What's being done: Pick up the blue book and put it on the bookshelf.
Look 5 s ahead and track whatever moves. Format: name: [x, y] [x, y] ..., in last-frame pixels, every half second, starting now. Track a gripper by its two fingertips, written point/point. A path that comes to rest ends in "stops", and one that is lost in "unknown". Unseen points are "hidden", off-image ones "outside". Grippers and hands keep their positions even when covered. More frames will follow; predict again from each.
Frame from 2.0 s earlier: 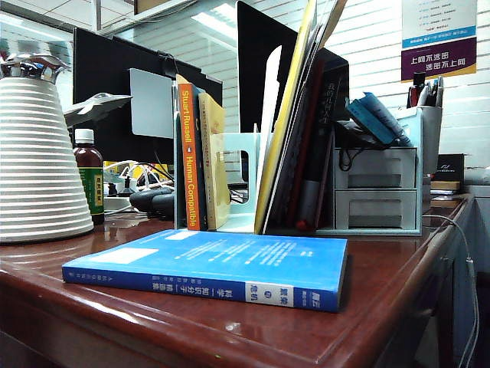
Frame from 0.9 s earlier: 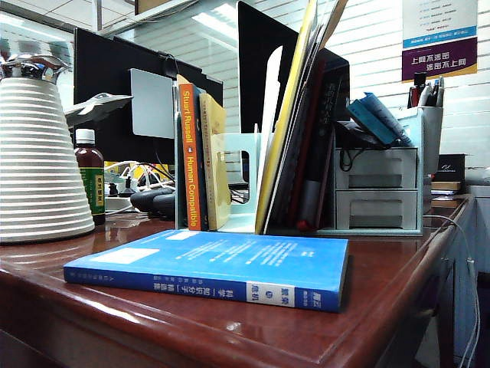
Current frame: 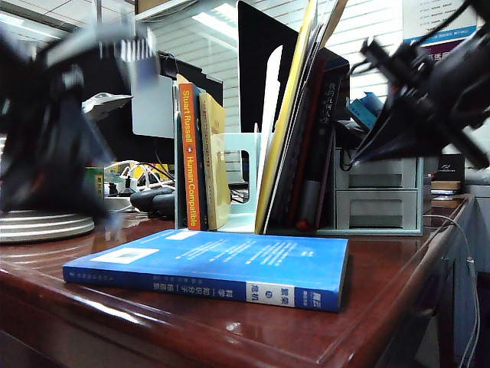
blue book: [222, 262] [222, 262] [222, 262] [228, 261] [228, 261] [230, 260] [235, 258] stops
robot's left gripper: [116, 158]/[122, 214] [116, 212]/[111, 276] [122, 217]/[119, 282] [131, 222]/[134, 287] [148, 215]/[139, 287] [163, 200]/[157, 273] [167, 188]/[170, 257] [172, 189]/[176, 258] [164, 136]/[177, 198] [159, 207]/[149, 280] [159, 203]/[154, 273]
robot's right gripper: [354, 158]/[355, 160] [350, 209]/[352, 210] [331, 239]/[333, 240] [300, 238]/[301, 239] [294, 239]/[295, 240] [291, 238]/[292, 239] [291, 238]/[292, 239] [291, 238]/[292, 239] [290, 238]/[292, 239] [281, 233]/[282, 234] [280, 180]/[306, 219]

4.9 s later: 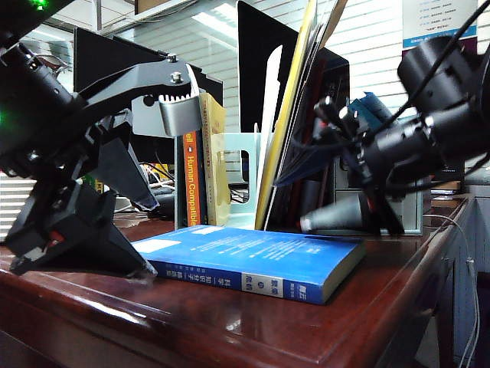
blue book: [238, 258] [238, 258] [238, 257] [227, 257] [225, 254] [219, 244] [191, 228] [156, 184] [181, 79] [177, 11] [184, 2]
robot's left gripper: [160, 203]/[154, 274] [147, 189]/[148, 256] [155, 212]/[159, 282] [170, 213]/[174, 283] [187, 216]/[185, 289] [210, 231]/[212, 292] [202, 245]/[202, 254] [172, 167]/[174, 174] outside outside outside
robot's right gripper: [274, 187]/[302, 229] [301, 176]/[334, 216] [311, 213]/[350, 246] [317, 236]/[325, 245] [308, 230]/[312, 236] [303, 229]/[308, 235] [286, 206]/[312, 247] [297, 161]/[324, 203] [300, 110]/[307, 121] [321, 17]/[322, 18] outside

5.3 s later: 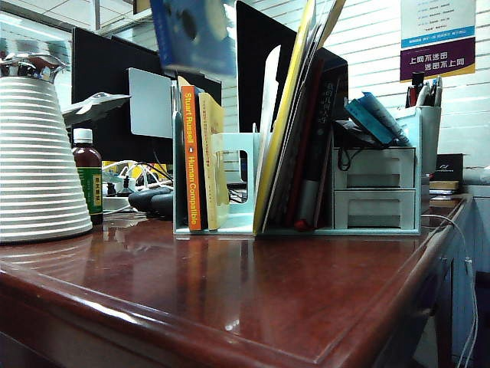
blue book: [191, 4] [211, 23] [219, 46] [227, 62] [221, 73] [221, 92] [231, 106] [238, 106] [244, 140] [240, 155] [232, 154]
robot's left gripper: outside outside outside [212, 25]/[217, 24] [201, 18]/[207, 17] [214, 65]/[219, 64] [220, 76]/[225, 74] [231, 79]/[235, 77] [230, 86]/[252, 80] [208, 38]/[236, 33] outside

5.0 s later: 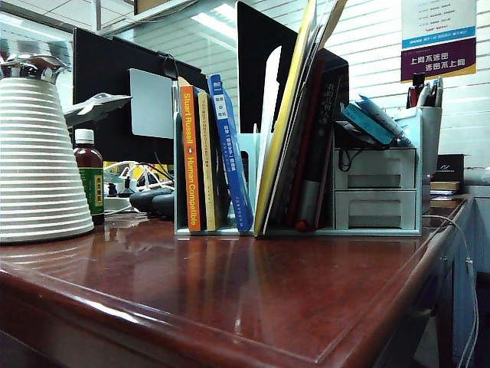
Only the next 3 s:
robot's left gripper: outside outside [55, 77]/[56, 77] [12, 75]/[12, 75] outside outside outside
robot's right gripper: outside outside [479, 65]/[488, 66] [484, 95]/outside [486, 99]/outside [488, 100]/outside outside

